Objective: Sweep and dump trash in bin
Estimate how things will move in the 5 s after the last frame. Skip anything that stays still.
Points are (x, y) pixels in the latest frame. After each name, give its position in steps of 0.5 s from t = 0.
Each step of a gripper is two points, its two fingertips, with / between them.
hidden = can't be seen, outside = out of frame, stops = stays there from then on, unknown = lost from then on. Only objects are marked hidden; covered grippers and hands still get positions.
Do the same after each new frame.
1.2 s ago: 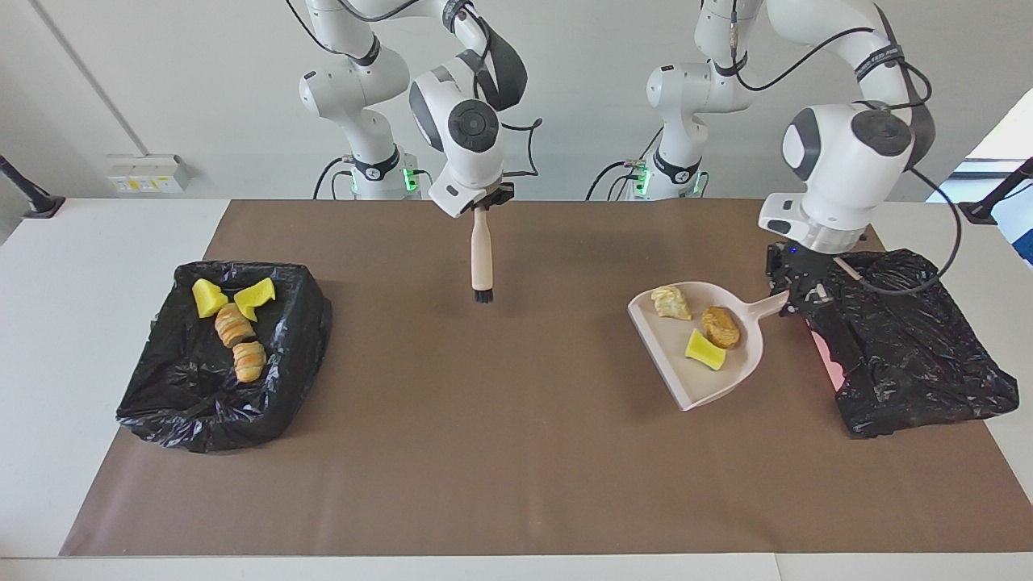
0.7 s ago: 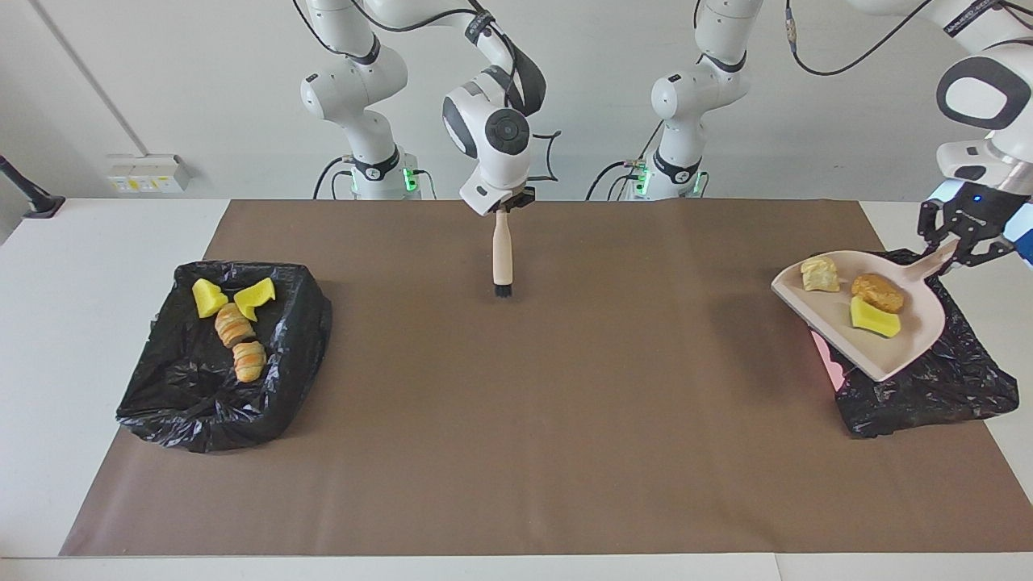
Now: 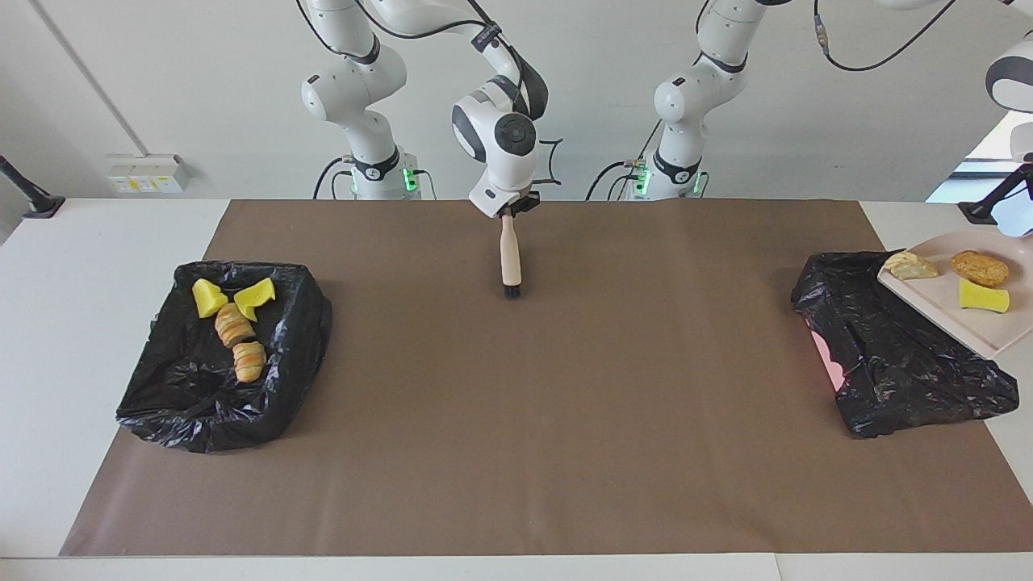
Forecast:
pale pink dustpan: (973, 287) (982, 277) (987, 271) (988, 270) (913, 303) (816, 343) (704, 376) (600, 393) (552, 407) (529, 417) (517, 421)
pale bread piece: (910, 265) (916, 255) (864, 276) (854, 283) stops
golden brown bread roll: (981, 268) (917, 287) (897, 296) stops
yellow sponge piece: (983, 297) (958, 299) (935, 302) (927, 296) stops
robot's left gripper: outside outside outside outside (1011, 231)/(1031, 241) (871, 273)/(888, 282) (724, 298)/(741, 303) (601, 313)/(617, 315) (542, 326)/(558, 327) (517, 344)/(533, 345) (513, 344)/(529, 345)
robot's right gripper: (502, 215)/(513, 215) (495, 224)/(523, 223) (481, 255)/(524, 255) (413, 285)/(464, 284) (328, 263)/(384, 260) (249, 218)/(310, 216) (227, 185)/(288, 185) (235, 188)/(296, 187) (252, 188)/(313, 185) stops

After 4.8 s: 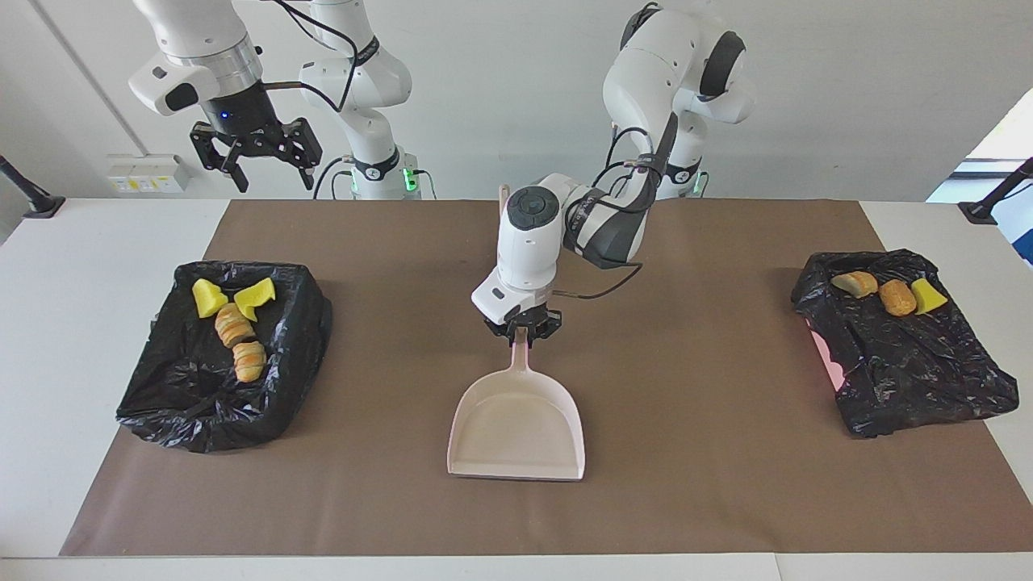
robot's left gripper: (513, 344)/(529, 345) (512, 344)/(532, 345) (509, 329)/(554, 331) (622, 275)/(675, 280) (752, 217)/(811, 227) (791, 176)/(853, 187) (793, 168)/(856, 178) stops

